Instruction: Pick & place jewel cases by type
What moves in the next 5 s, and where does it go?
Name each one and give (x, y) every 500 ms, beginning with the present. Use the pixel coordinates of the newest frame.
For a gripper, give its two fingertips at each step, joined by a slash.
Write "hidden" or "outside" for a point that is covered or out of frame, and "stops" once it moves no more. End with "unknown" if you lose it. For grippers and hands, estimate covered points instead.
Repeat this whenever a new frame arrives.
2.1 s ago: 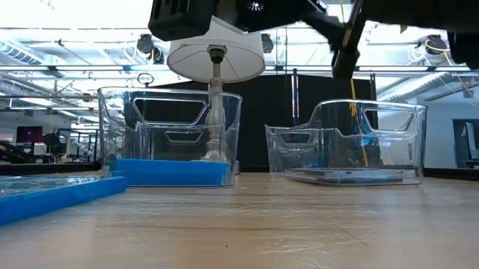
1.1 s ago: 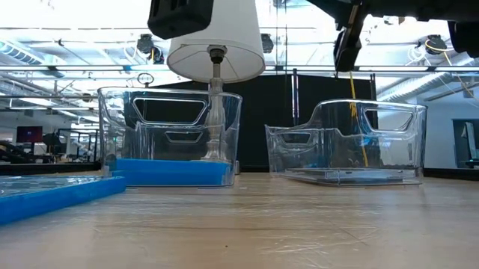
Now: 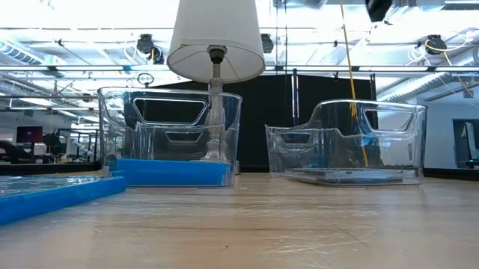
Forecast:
clear CD jewel case: hidden hidden hidden (349, 119) (350, 132) (347, 153) (344, 167) stops
right gripper: outside outside outside (364, 97)/(383, 96) (364, 114)/(384, 112) (364, 126)/(394, 120) (350, 65)/(372, 60) outside (276, 93)/(282, 90) (179, 172)/(185, 169) (143, 190)/(149, 187)

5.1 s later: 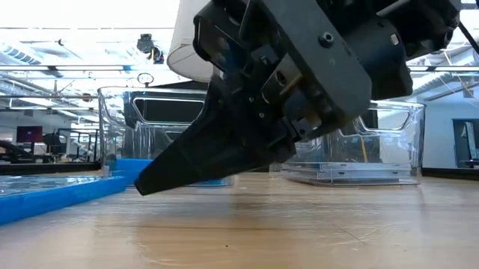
translucent blue disc case: (31, 192) (31, 192) (31, 192) (31, 192) (29, 195) (24, 199) (22, 198) (22, 195) (22, 191) (22, 185) (23, 180)
right gripper: (138, 191)/(145, 188) (126, 177)/(132, 176) (72, 108)/(83, 112) (40, 148)/(59, 147) (47, 196)/(68, 191) (69, 203)/(86, 197) (80, 206)/(93, 201) (78, 208)/(92, 203) (76, 212)/(90, 206) (74, 216)/(88, 209) (77, 217)/(90, 211)

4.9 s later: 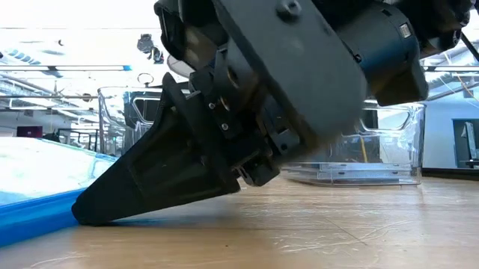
translucent blue disc case: (22, 182) (26, 169) (15, 196) (9, 219) (22, 222) (32, 222) (32, 218) (42, 210) (39, 171) (31, 125) (34, 84)
right gripper: (75, 216)/(88, 209) (84, 223)/(94, 217) (93, 214)/(103, 210) (101, 207)/(110, 204) (101, 207)/(110, 204) (108, 206)/(116, 203) (112, 207)/(120, 203) (112, 206)/(121, 203) (104, 209)/(113, 205) (95, 212)/(104, 208) (109, 142)/(119, 143)

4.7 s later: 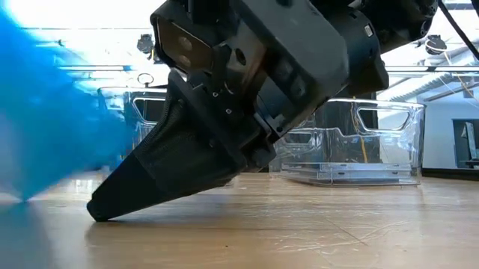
translucent blue disc case: (28, 106) (37, 69) (30, 60) (37, 54) (60, 69) (59, 75) (58, 75) (62, 73) hidden hidden hidden
right gripper: (91, 214)/(100, 209) (122, 95)/(132, 99) (136, 41)/(147, 50) (138, 3)/(148, 9) (103, 0)/(123, 15) (94, 35)/(119, 52) (102, 57)/(125, 72) (121, 69)/(137, 77) outside outside outside

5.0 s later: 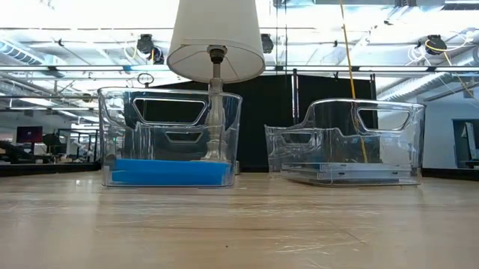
translucent blue disc case: hidden hidden hidden hidden hidden (247, 0) (257, 0) (267, 0) (266, 0) (270, 1) (271, 12)

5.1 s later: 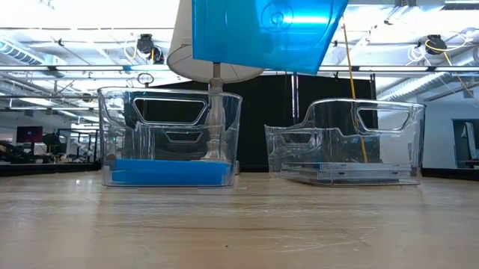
translucent blue disc case: (272, 14) (276, 27) (279, 30) (280, 30) hidden hidden (359, 0) hidden (225, 46) (213, 73) (201, 102)
right gripper: outside outside outside (281, 11)/(284, 14) outside outside (359, 0)/(359, 0) (287, 0)/(287, 0) (238, 31)/(241, 39) (217, 63)/(222, 71) (203, 87)/(215, 100)

